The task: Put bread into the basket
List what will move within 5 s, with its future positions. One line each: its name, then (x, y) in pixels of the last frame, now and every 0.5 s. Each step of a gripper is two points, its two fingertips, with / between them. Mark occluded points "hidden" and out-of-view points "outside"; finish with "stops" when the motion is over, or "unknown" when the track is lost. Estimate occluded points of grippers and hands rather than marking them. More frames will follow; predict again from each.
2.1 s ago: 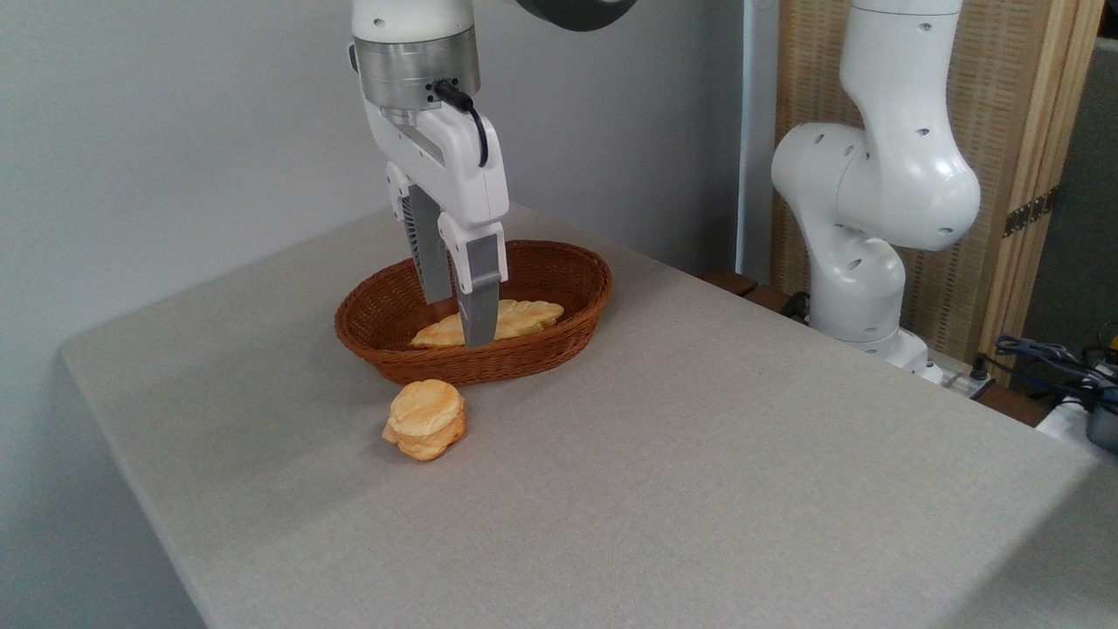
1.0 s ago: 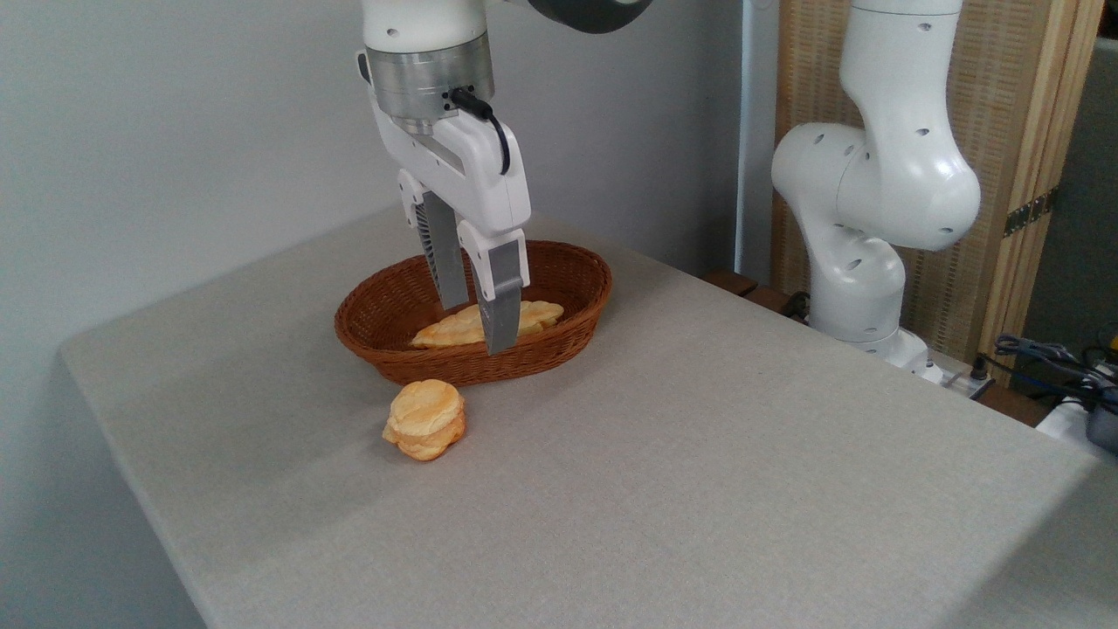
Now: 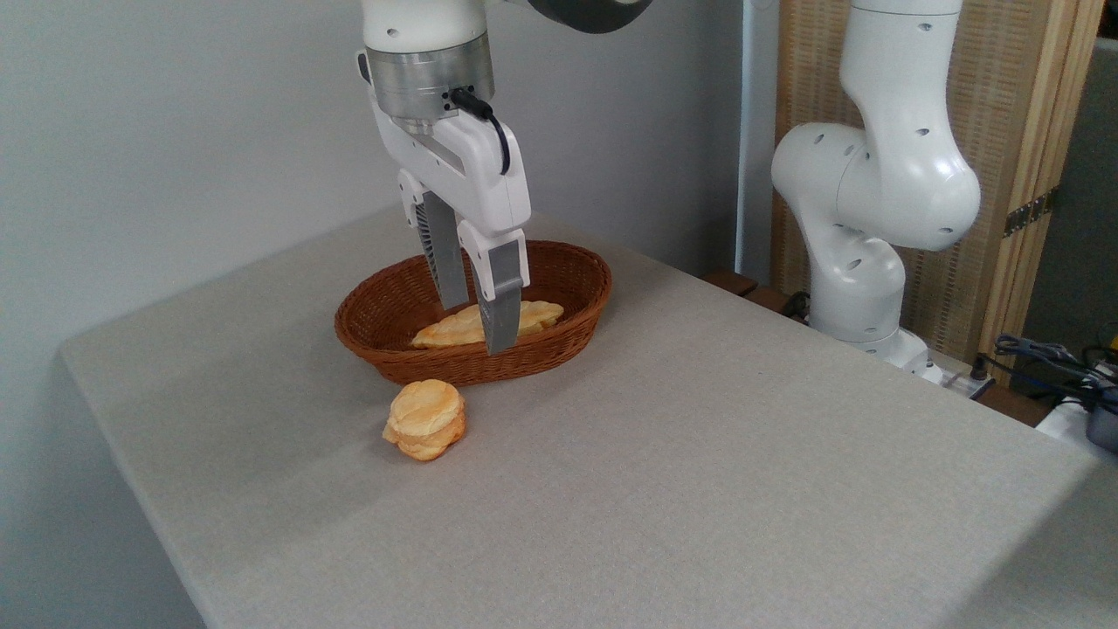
robot gripper: (454, 304)/(501, 349) (454, 304)/(501, 349) (455, 304)/(503, 349) (457, 304)/(504, 349) (458, 304)/(505, 349) (458, 304)/(505, 349) (456, 304)/(502, 349) (452, 304)/(498, 348) (438, 348)/(479, 395) (411, 368)/(450, 420) (404, 375)/(442, 429)

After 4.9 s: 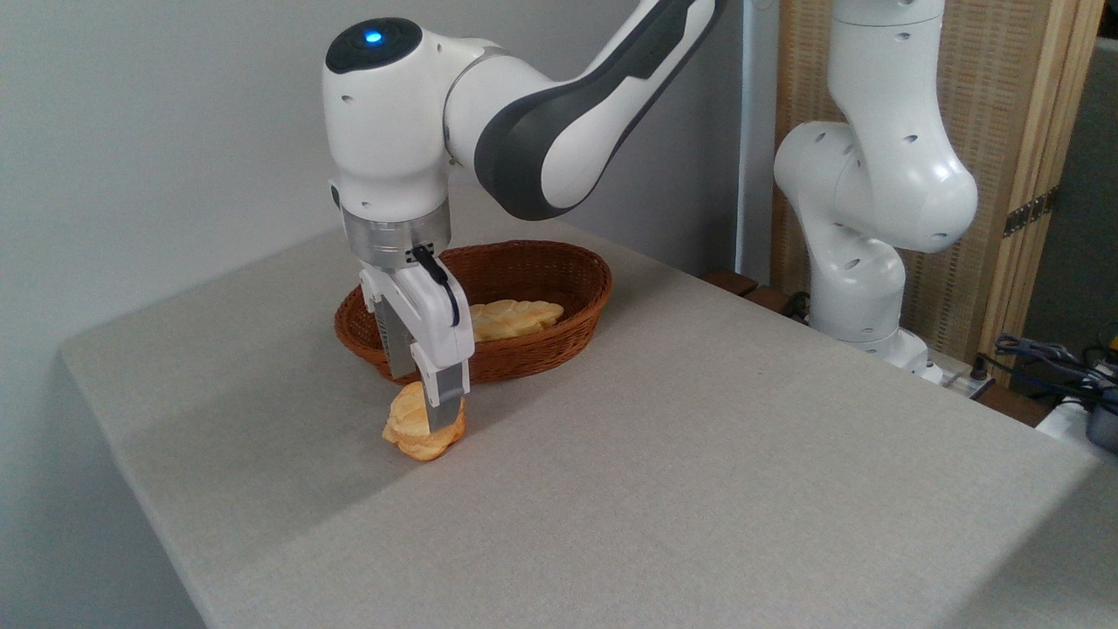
round golden bread bun: (425, 419) (425, 419) (423, 418) (421, 418) (418, 416) (415, 414) (412, 412) (425, 331) (454, 287) (474, 274) (487, 276)
robot gripper: (403, 374)/(442, 428) (405, 381)/(442, 435) (408, 388)/(440, 438) (411, 395)/(438, 440) (408, 393)/(434, 434) (405, 390)/(429, 429) (402, 388)/(425, 423) (415, 308)/(435, 338) (442, 268)/(460, 294) (451, 258)/(471, 282) (445, 260)/(469, 287)

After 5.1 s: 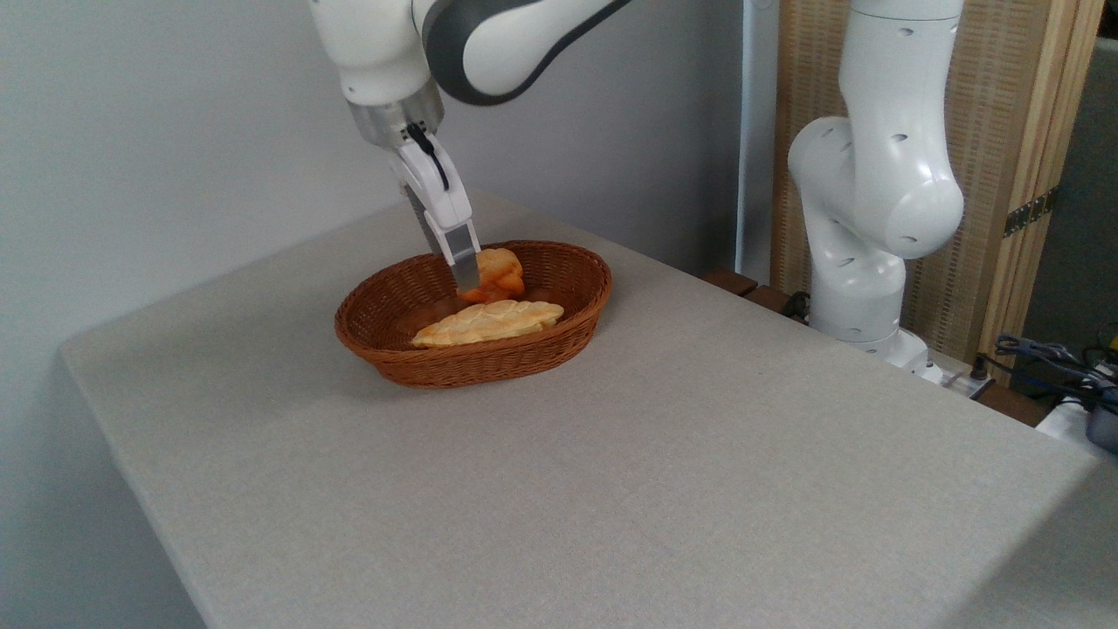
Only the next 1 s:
robot gripper: (444, 260)/(468, 288) (409, 269)/(451, 311) (416, 294)/(465, 334)

